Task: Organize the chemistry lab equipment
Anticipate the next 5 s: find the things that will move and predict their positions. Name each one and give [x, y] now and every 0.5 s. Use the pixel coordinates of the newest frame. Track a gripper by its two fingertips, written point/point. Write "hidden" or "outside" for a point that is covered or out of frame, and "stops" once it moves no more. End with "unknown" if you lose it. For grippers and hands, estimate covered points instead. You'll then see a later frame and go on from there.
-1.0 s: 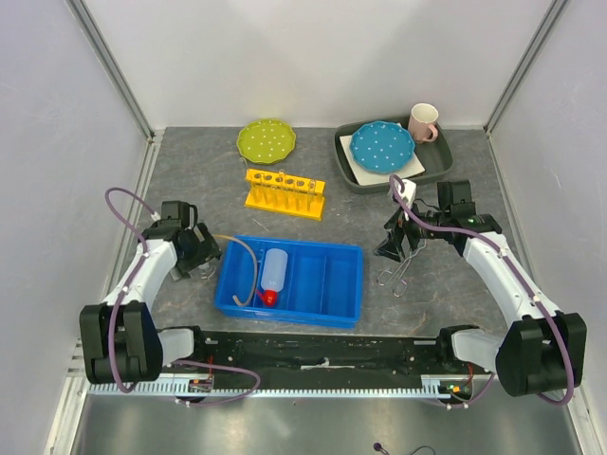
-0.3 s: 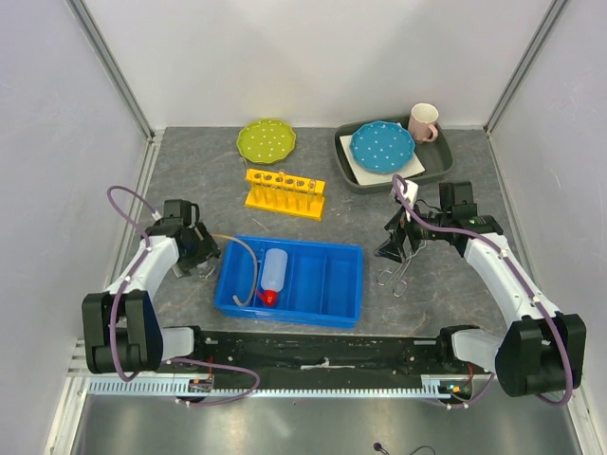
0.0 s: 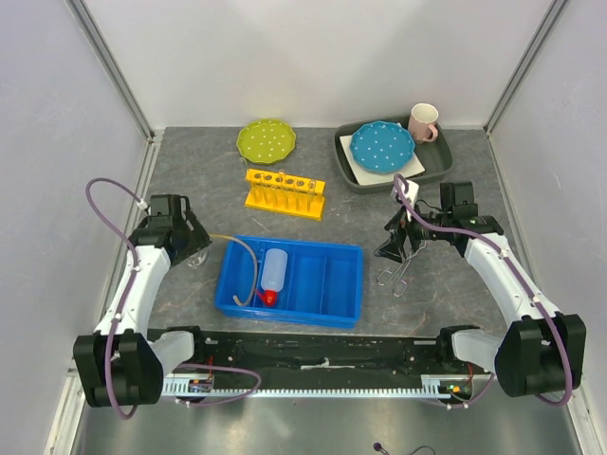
clear glass flask: [196, 256] [246, 268] [296, 280] [304, 281] [306, 281] [311, 278] stops
robot's left gripper: [181, 259]/[205, 244] [219, 240]/[245, 231] [286, 272]/[313, 273] [296, 275]/[323, 279] [297, 274]/[324, 280] [298, 271]/[327, 279] [294, 247]/[326, 255] [257, 260]/[284, 267] [253, 268]/[276, 273] [258, 269]/[282, 274] [269, 263]/[293, 269]
robot's right gripper: [374, 252]/[384, 229] [375, 251]/[385, 228] [380, 247]/[391, 225] [381, 247]/[392, 226] [384, 248]/[395, 228] [387, 251]/[397, 231] [395, 267]/[399, 241] [398, 254]/[402, 231] [430, 228]/[447, 223] [424, 229]/[434, 229] [426, 228]/[428, 228]

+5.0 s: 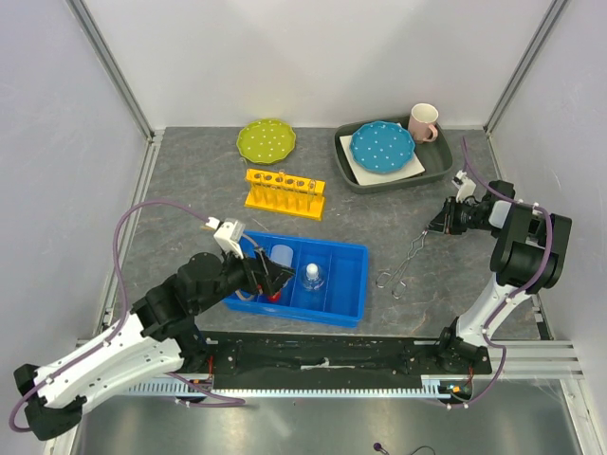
metal crucible tongs: [403, 264] [399, 245] [394, 225] [397, 230] [398, 230] [399, 227] [403, 218] [389, 214] [363, 237] [342, 281] [331, 301]
robot's left gripper: [270, 263]/[294, 269] [297, 259]/[322, 266] [350, 239]/[373, 250] [383, 212]/[402, 232] [392, 216]/[402, 234] [402, 231]/[405, 237] [409, 227]/[409, 227] [401, 207]/[401, 207] [348, 262]/[348, 262] [337, 298]/[337, 298] [331, 294]/[341, 296]
robot's right gripper: [426, 228]/[428, 228] [427, 220]/[427, 220] [432, 203]/[432, 203] [432, 200]/[432, 200] [431, 198]/[431, 198] [431, 195]/[432, 195] [434, 189]/[436, 187] [442, 171]/[467, 151] [438, 188]/[464, 172] [427, 218]/[449, 204] [425, 222]/[447, 208]

